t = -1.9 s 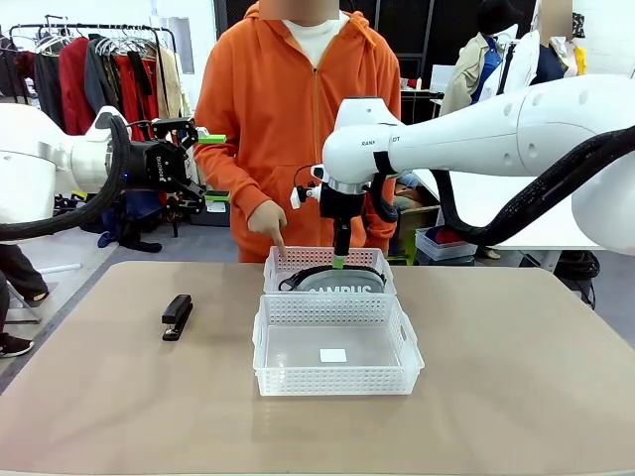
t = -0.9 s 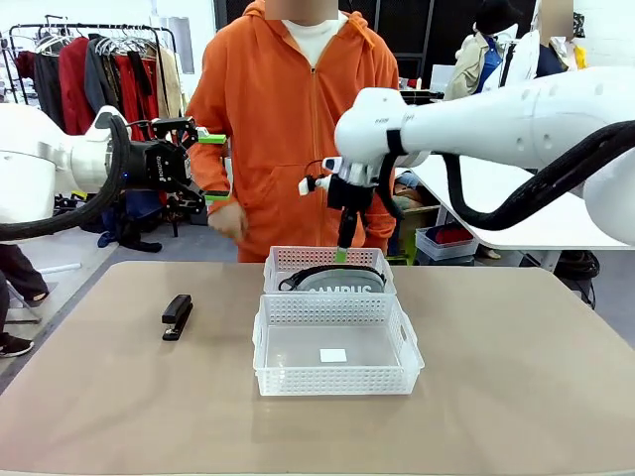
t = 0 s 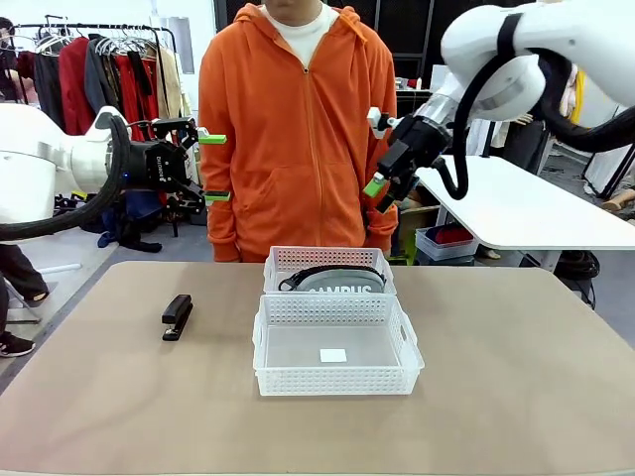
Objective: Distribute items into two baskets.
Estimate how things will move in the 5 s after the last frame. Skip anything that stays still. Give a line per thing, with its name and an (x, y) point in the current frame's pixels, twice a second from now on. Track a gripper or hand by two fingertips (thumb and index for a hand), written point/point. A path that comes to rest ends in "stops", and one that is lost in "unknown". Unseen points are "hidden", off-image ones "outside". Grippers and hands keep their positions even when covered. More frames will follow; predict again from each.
hand on the left: (237, 280)/(230, 292) (237, 280)/(230, 292) (244, 275)/(237, 287) (248, 271)/(241, 284) (252, 268)/(246, 281) (258, 267)/(252, 280) (265, 257)/(261, 267) (223, 234)/(201, 254) (204, 243)/(179, 272) (201, 245)/(178, 276) (204, 242)/(185, 275)
hand on the right: outside outside (382, 275)/(387, 286) (385, 276)/(390, 287) (388, 276)/(393, 288) (390, 274)/(395, 286) (390, 274)/(395, 286) (384, 273)/(389, 285) (367, 262)/(370, 275) (362, 263)/(366, 275) (362, 266)/(366, 278)
robot's right gripper: (380, 212)/(368, 195) (384, 215)/(372, 196) (384, 210)/(371, 188) (418, 172)/(411, 130) (444, 194)/(447, 150) (447, 202)/(453, 157) stops

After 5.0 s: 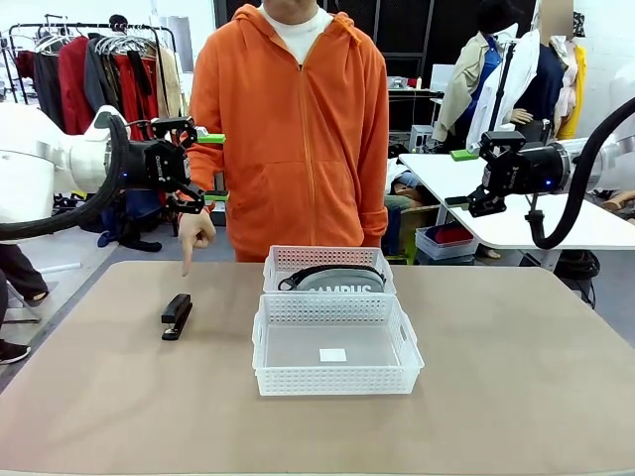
hand on the left: (204, 242)/(185, 275) (213, 240)/(194, 272) (217, 239)/(198, 271) (220, 238)/(202, 271) (222, 239)/(204, 272) (222, 240)/(203, 274) (224, 240)/(208, 274) (226, 242)/(211, 276) (229, 245)/(215, 279) stops
robot's left gripper: (225, 143)/(229, 193) (227, 162)/(222, 207) (208, 188)/(181, 212) (210, 207)/(174, 216) (210, 206)/(175, 216) (205, 235)/(164, 235) (212, 272)/(171, 268) (208, 298)/(168, 295) (203, 309)/(163, 306) (196, 314)/(166, 312) (186, 315)/(173, 315)

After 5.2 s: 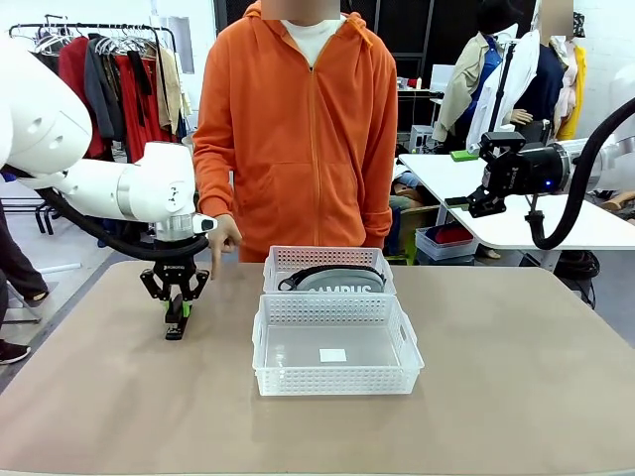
black stapler: (177, 316) (161, 289) (141, 260) (138, 227) (135, 195) (132, 169) (133, 170) (133, 172) (133, 172) (136, 169) (156, 153)
hand on the left: (230, 245)/(214, 279) (230, 242)/(212, 275) (231, 238)/(213, 269) (234, 245)/(220, 271) (236, 253)/(227, 272) (242, 258)/(237, 274) (264, 252)/(263, 278) (286, 247)/(289, 282) (288, 254)/(289, 293) stops
robot's left gripper: (185, 314)/(172, 314) (170, 289)/(156, 289) (147, 258)/(132, 257) (137, 219)/(121, 219) (139, 184)/(123, 185) (140, 166)/(124, 167) (140, 168)/(124, 168) (140, 168)/(124, 168) (140, 168)/(124, 168) (140, 168)/(124, 168) (162, 150)/(148, 148)

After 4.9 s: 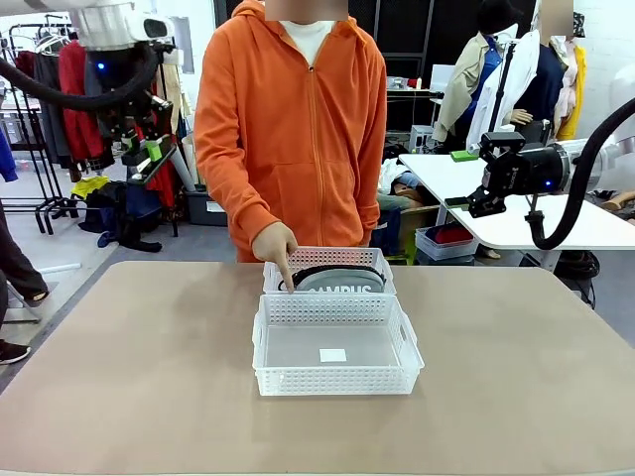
black stapler: (150, 160) (183, 126) (233, 140) (240, 137) (251, 144) (292, 167) (327, 191) (349, 234) (351, 266) (353, 278) (347, 294)
robot's left gripper: (156, 158)/(142, 156) (186, 128)/(178, 122) (230, 143)/(227, 135) (237, 141)/(234, 132) (241, 145)/(238, 136) (284, 169)/(284, 160) (320, 193)/(321, 185) (344, 236)/(346, 229) (351, 272)/(350, 264) (351, 278)/(350, 270) (345, 292)/(345, 285)

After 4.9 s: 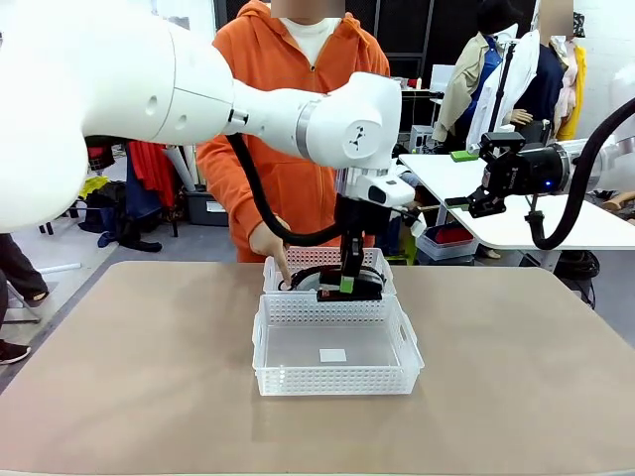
black stapler: (349, 287) (337, 323) (332, 336) (331, 342) stops
hand on the left: (287, 249)/(289, 287) (288, 247)/(290, 285) (288, 246)/(290, 284) (286, 245)/(288, 283) (288, 245)/(290, 283) (286, 243)/(288, 280) (275, 227)/(276, 261) (263, 241)/(261, 268) (250, 255)/(246, 275) (238, 269)/(231, 282) (237, 271)/(230, 283)
robot's left gripper: (347, 285)/(347, 278) (335, 322)/(335, 314) (329, 337)/(329, 328) (329, 346)/(328, 338) (329, 347)/(328, 331) (330, 344)/(327, 319) (328, 339)/(325, 314) (328, 335)/(325, 310) (328, 338)/(326, 313) (317, 313)/(317, 290) (300, 289)/(287, 281)

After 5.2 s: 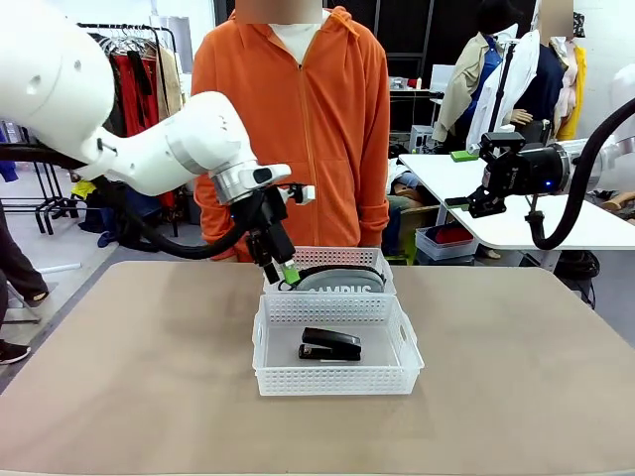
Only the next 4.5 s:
robot's left gripper: (293, 281)/(277, 281) (293, 279)/(276, 282) (292, 268)/(274, 277) (258, 211)/(245, 245) (231, 167)/(227, 211) (208, 141)/(214, 188) stops

